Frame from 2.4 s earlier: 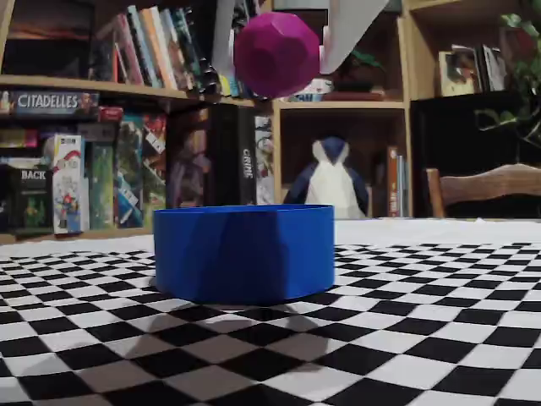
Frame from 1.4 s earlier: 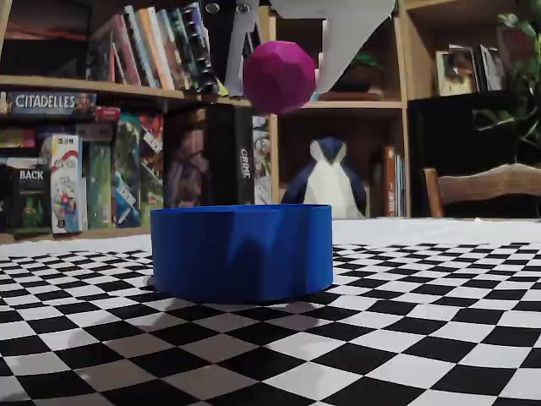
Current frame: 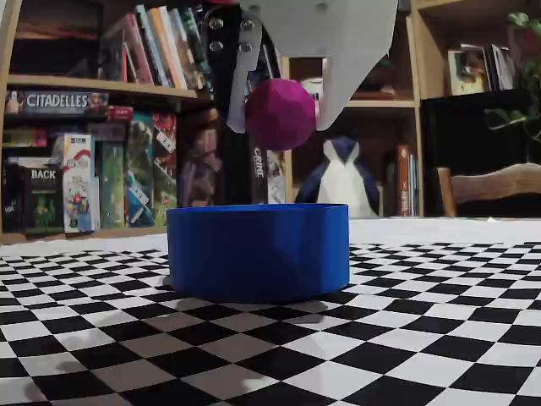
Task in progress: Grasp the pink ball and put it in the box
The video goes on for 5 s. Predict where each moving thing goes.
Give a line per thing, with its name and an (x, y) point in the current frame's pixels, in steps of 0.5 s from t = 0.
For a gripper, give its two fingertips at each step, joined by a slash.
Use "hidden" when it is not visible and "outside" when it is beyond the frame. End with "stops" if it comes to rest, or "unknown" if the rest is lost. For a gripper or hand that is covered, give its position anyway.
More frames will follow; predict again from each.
pink ball: (281, 114) (280, 120) (280, 127) (280, 135) (281, 143) (281, 148) (281, 152) hidden hidden hidden hidden
gripper: (240, 130)/(320, 129) (240, 136)/(320, 133) (240, 144)/(320, 141) (240, 152)/(320, 149) (240, 160)/(320, 157) (241, 164)/(319, 161) (242, 167)/(318, 165) (230, 168)/(318, 167) (210, 167)/(317, 168) (190, 165)/(316, 170) (212, 137)/(315, 142)

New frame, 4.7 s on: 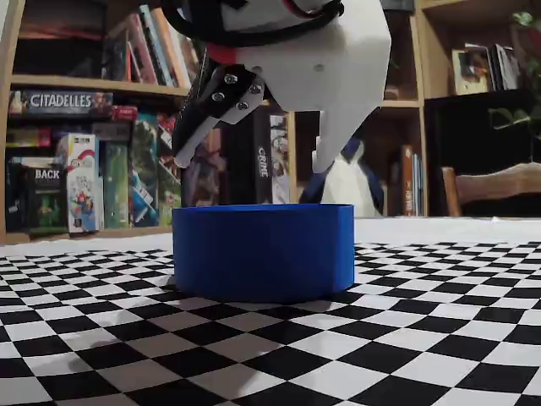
gripper: (182, 165)/(316, 171) (232, 118)/(314, 122) (283, 70)/(312, 74) outside outside outside outside (301, 96)/(303, 101) (303, 152)/(305, 158) (306, 222)/(308, 230) (307, 236)/(309, 244)

